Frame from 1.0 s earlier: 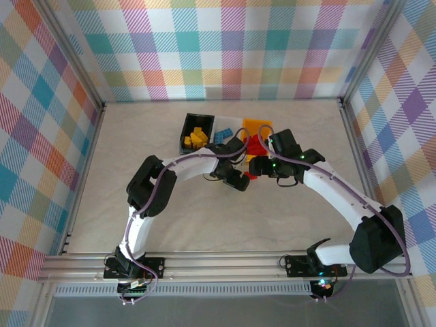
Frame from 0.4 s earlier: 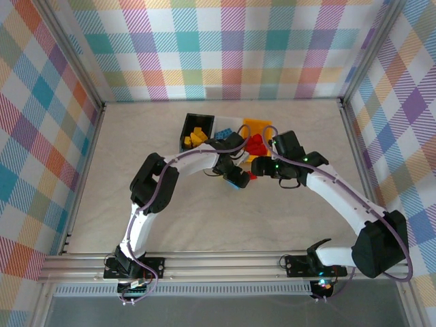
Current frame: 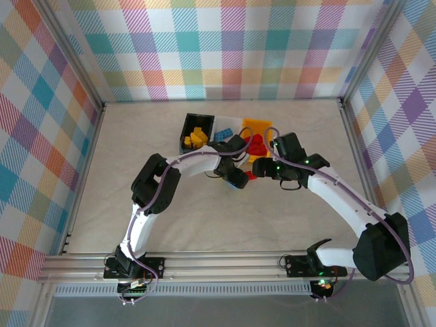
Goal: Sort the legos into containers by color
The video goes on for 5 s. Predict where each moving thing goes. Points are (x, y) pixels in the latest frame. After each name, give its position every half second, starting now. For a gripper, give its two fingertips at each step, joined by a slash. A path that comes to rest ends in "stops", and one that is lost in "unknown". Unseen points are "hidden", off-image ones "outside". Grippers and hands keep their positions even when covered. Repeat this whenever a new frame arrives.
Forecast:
blue lego brick: (234, 183) (232, 183) (208, 176) (193, 129) (197, 128) (196, 129) (198, 130) (212, 125) (219, 132) (225, 136) (229, 137)
robot's left gripper: (227, 176)/(241, 184) (227, 176)/(239, 183) (203, 172)/(216, 175) (187, 127)/(201, 127) (190, 125)/(203, 124) (189, 127)/(203, 126) (192, 128)/(205, 127) (206, 122)/(219, 121) (213, 126)/(230, 125) (212, 127)/(230, 127) (208, 122)/(227, 121)
robot's right gripper: (256, 169)/(274, 171) (257, 168)/(275, 170) (259, 166)/(276, 169) (250, 184)/(267, 186) (247, 180)/(264, 181) (243, 175)/(259, 175) (243, 177)/(259, 176) (245, 176)/(259, 175) (245, 176)/(259, 175) (247, 176)/(257, 175) (246, 166)/(257, 166)

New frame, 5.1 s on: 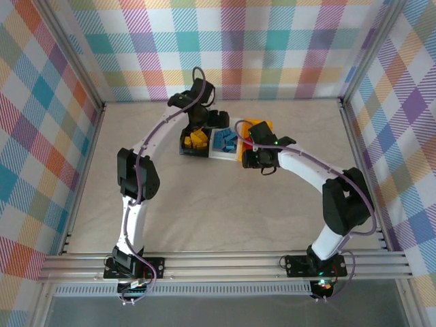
robot's left gripper: (206, 125)/(225, 124) (188, 145)/(208, 145) (172, 149)/(195, 146) (149, 151)/(175, 147) (141, 165)/(166, 161) (135, 167)/(160, 164) (129, 168)/(155, 163) (133, 171)/(157, 168) (141, 162)/(164, 161) stops
robot's right gripper: (246, 162)/(257, 161) (247, 140)/(260, 139) (250, 137)/(268, 137) (283, 146)/(305, 150) (282, 162)/(304, 163) (282, 158)/(305, 156) (284, 160)/(306, 159) (285, 158)/(307, 156) stops

